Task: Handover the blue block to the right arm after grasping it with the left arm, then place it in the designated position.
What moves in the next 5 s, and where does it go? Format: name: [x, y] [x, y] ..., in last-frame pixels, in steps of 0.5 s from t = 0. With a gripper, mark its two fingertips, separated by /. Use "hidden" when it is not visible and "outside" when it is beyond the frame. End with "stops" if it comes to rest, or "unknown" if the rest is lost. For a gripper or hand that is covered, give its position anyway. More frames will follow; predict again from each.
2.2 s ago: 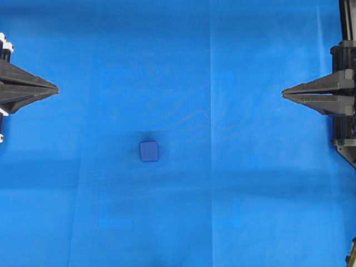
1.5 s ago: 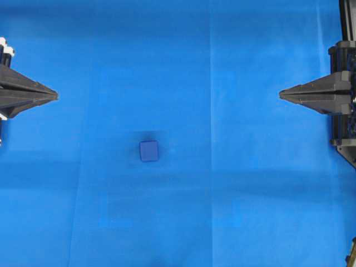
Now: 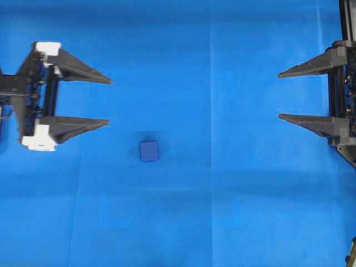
robot's left gripper: [114, 75]/[108, 126] [157, 78]/[154, 129] [162, 86]/[160, 134] [168, 114]/[170, 159] [159, 117]/[163, 161] [159, 117]/[162, 161] [159, 117]/[162, 161] [159, 117]/[162, 161] [155, 124]/[158, 164] [156, 134]/[159, 171] [155, 139]/[158, 174]
robot's right gripper: [284, 123]/[279, 71] [283, 122]/[279, 70] [283, 122]/[279, 71] [282, 123]/[278, 72] [280, 124]/[276, 73] [279, 124]/[275, 73] [279, 124]/[275, 73] [279, 124]/[275, 74] [275, 126]/[271, 76] [273, 126]/[269, 77] [269, 127]/[266, 78]

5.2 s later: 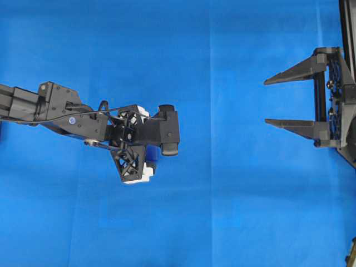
blue block: [149, 151] [149, 151] [145, 150] [141, 147] [129, 137] [126, 133] [126, 132] [129, 133] [133, 131] [138, 128] [140, 124]
robot's left gripper: [156, 140]/[159, 175] [156, 146]/[157, 165] [153, 147]/[155, 167] [152, 142]/[152, 164] [140, 130]/[140, 156] [138, 127]/[138, 153] [138, 126]/[138, 152] [140, 126]/[141, 152] [147, 125]/[145, 152] [156, 118]/[152, 146] [157, 115]/[153, 144]

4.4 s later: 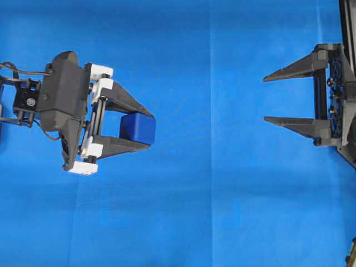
blue block: [137, 129] [140, 125] [140, 124] [140, 123] [140, 122] [141, 121] stops
robot's left gripper: [154, 120]/[151, 148] [157, 115]/[153, 144] [157, 115]/[153, 143] [157, 113]/[153, 142] [157, 112]/[153, 141] [157, 112]/[154, 140] stops
robot's right gripper: [268, 125]/[264, 75] [268, 125]/[264, 76] [267, 126]/[263, 76] [267, 129]/[264, 77] [267, 132]/[267, 90] [267, 144]/[269, 122] [267, 144]/[268, 125] [267, 144]/[268, 125] [267, 143]/[268, 125] [262, 144]/[263, 125] [216, 139]/[207, 120]

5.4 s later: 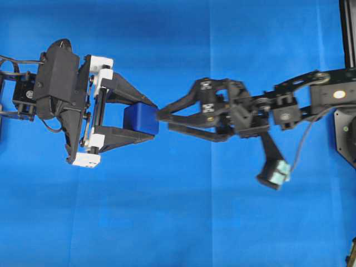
blue block: [141, 119] [141, 119] [141, 119] [141, 118] [141, 117] [162, 115] [209, 103] [221, 99] [224, 98] [228, 97] [228, 97]
robot's left gripper: [158, 109]/[155, 138] [157, 110]/[154, 138] [157, 110]/[154, 138] [157, 110]/[154, 138] [159, 99]/[154, 148] [154, 99]/[148, 148] [135, 96]/[128, 145] [130, 94]/[123, 143] stops
robot's right gripper: [173, 138]/[157, 119] [145, 138]/[125, 118] [142, 130]/[132, 120] [142, 128]/[132, 118] [142, 126]/[132, 115] [158, 126]/[148, 114] [210, 113]/[205, 101] [218, 110]/[214, 97] [219, 118]/[215, 92] [222, 114]/[221, 88] [222, 114]/[221, 88]

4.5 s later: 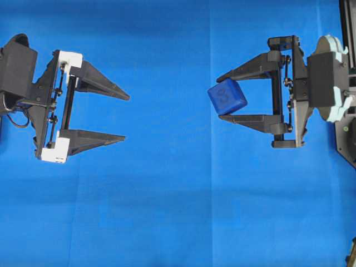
blue block: [228, 97] [228, 97] [228, 97] [228, 96] [234, 97] [240, 97] [227, 104] [208, 115] [171, 135] [154, 144] [152, 146]
robot's right gripper: [222, 114]/[220, 88] [222, 114]/[221, 88] [222, 114]/[221, 88] [222, 114]/[221, 88] [225, 111]/[225, 86] [232, 112]/[234, 89] [231, 113]/[233, 90] [201, 132]/[201, 111] [163, 150]/[163, 131] [148, 160]/[149, 143] [148, 161]/[148, 144]

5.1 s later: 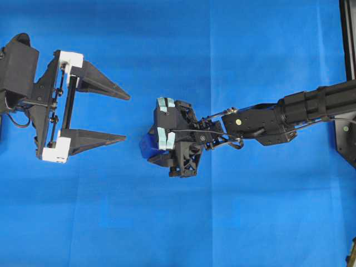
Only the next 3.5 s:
blue block: [152, 146] [159, 147] [165, 147] stops
robot's right gripper: [148, 161]/[148, 144] [148, 166]/[149, 139] [147, 168]/[148, 137] [161, 151]/[164, 116] [197, 129]/[201, 90] [217, 120]/[221, 79] [212, 125]/[212, 82] [212, 130]/[209, 86]

